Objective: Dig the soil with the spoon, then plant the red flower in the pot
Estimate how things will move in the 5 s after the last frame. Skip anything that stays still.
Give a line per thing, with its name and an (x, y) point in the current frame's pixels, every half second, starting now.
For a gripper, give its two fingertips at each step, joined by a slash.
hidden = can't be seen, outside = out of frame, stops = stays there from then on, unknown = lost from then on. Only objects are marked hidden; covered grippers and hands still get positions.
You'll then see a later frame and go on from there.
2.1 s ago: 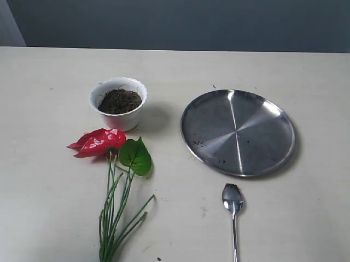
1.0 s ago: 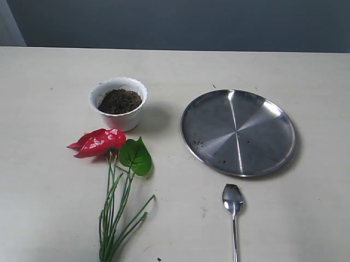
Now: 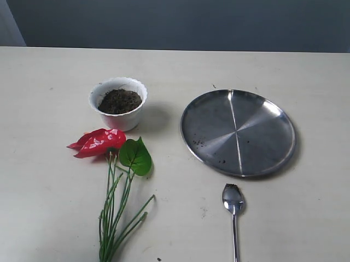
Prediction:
robot's right gripper: outside (263, 75)/(263, 75) (253, 193)/(253, 193) (234, 248)/(260, 242) outside/(270, 241) outside/(273, 257) outside outside/(245, 258) outside/(234, 251) (243, 256)/(222, 247) outside

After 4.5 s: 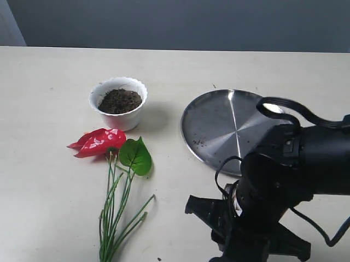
metal spoon: (234, 221) (234, 221) (234, 221) (234, 221) (236, 221) (242, 223) hidden hidden (205, 226) (185, 158) (144, 104)
robot's right gripper: (243, 256)/(222, 247) outside outside outside/(215, 247) outside outside (207, 254)/(201, 250) outside/(184, 259) (162, 238)/(162, 233) (159, 151)/(162, 147) (143, 12)/(147, 10)

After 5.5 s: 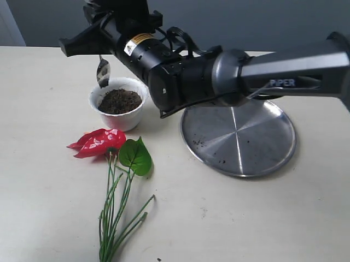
metal spoon: (101, 59) (105, 57) (109, 56) (112, 59) (115, 71) (109, 44) (111, 63) (163, 73) (240, 95) (255, 125) (249, 132)
robot's right gripper: (89, 12)/(93, 11) (93, 22)/(97, 21) (107, 38)/(110, 37) (103, 12)/(107, 11) (106, 34)/(109, 33) outside (103, 38)/(107, 36) outside (229, 56)/(233, 56) (237, 102)/(240, 101) (235, 103)/(240, 101)

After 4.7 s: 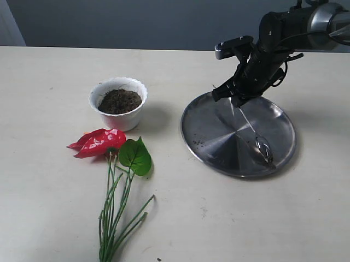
red flower with green leaf and stems: (113, 181) (113, 181) (113, 181) (113, 181) (113, 181) (113, 181) (110, 183) (89, 191) (90, 55) (107, 8) (109, 10)
robot's right gripper: (235, 103)/(238, 102) (231, 105)/(245, 99) (204, 112)/(222, 110) (138, 165)/(164, 163) (113, 187)/(144, 188) (102, 190)/(141, 189) (84, 202)/(121, 202) (92, 215)/(97, 215) (92, 65)/(98, 65) (105, 8)/(112, 7) (106, 26)/(112, 25)

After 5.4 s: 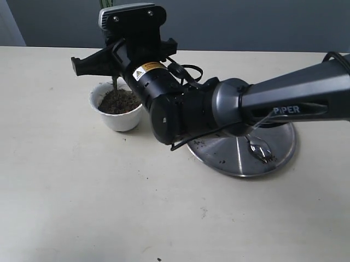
red flower with green leaf and stems: (110, 14) (107, 25) (105, 37) (105, 39) (103, 40) (97, 43) (107, 39) (85, 40) (59, 42) (56, 44) (56, 44)
robot's right gripper: (109, 32)/(114, 31) (110, 57)/(115, 55) (111, 72)/(115, 71) (114, 74)/(117, 73) (110, 78)/(113, 77) (109, 80)/(113, 79) (114, 79)/(117, 78) (116, 110)/(131, 107) (105, 91)/(122, 86) (133, 37)/(137, 36) (182, 55)/(182, 55)

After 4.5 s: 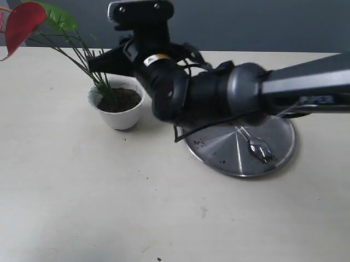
robot's right gripper: (125, 41)/(132, 40) (180, 50)/(180, 50) (206, 54)/(206, 54) (277, 14)/(277, 14) outside outside outside outside stops

